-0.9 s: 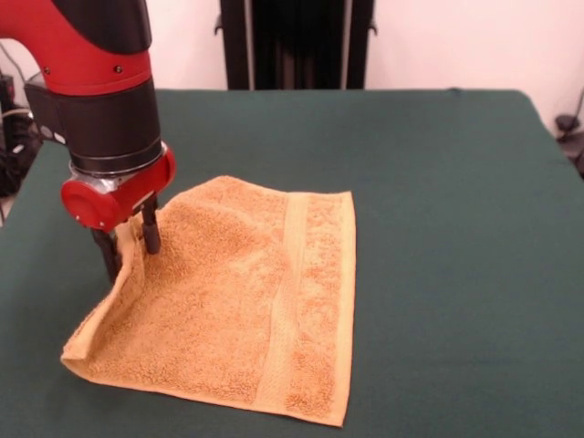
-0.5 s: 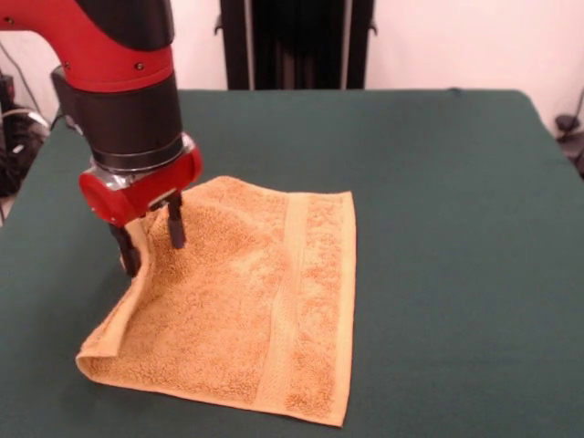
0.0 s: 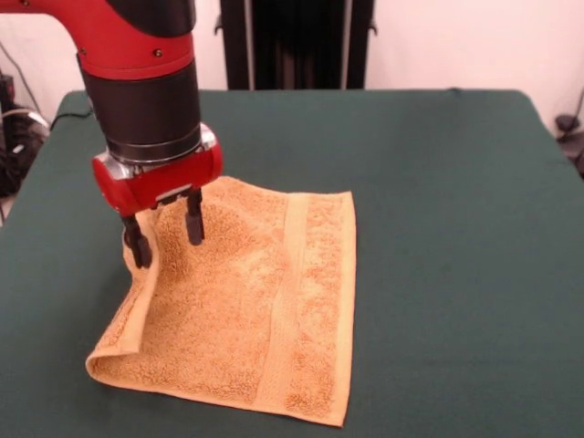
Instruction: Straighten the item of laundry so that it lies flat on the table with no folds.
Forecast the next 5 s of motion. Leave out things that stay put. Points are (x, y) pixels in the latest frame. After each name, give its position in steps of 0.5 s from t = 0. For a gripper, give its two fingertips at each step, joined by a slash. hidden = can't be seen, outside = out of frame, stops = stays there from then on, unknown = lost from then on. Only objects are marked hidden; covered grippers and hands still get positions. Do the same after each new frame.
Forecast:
orange towel: (238, 302) (213, 300) stops
gripper: (196, 244)/(159, 261) (171, 229)/(131, 245) (123, 149)/(77, 162) (80, 79)/(28, 89) (60, 56)/(4, 61) (110, 78)/(60, 72) (119, 128)/(84, 109) (108, 176)/(84, 154) (120, 211)/(98, 189) (137, 238)/(118, 217) (143, 244)/(126, 223)

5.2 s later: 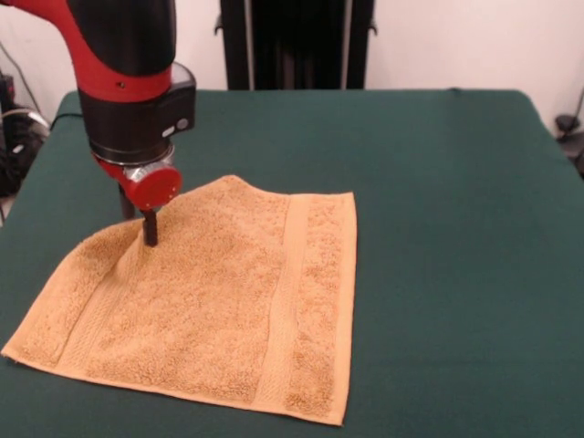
gripper: (144, 242)/(128, 221) (141, 222)/(126, 201) (125, 202)/(111, 181) (116, 204)/(103, 182) (114, 206)/(102, 185) (118, 214)/(106, 192) (128, 230)/(117, 208) (131, 237)/(121, 215) (127, 231)/(126, 228) stops

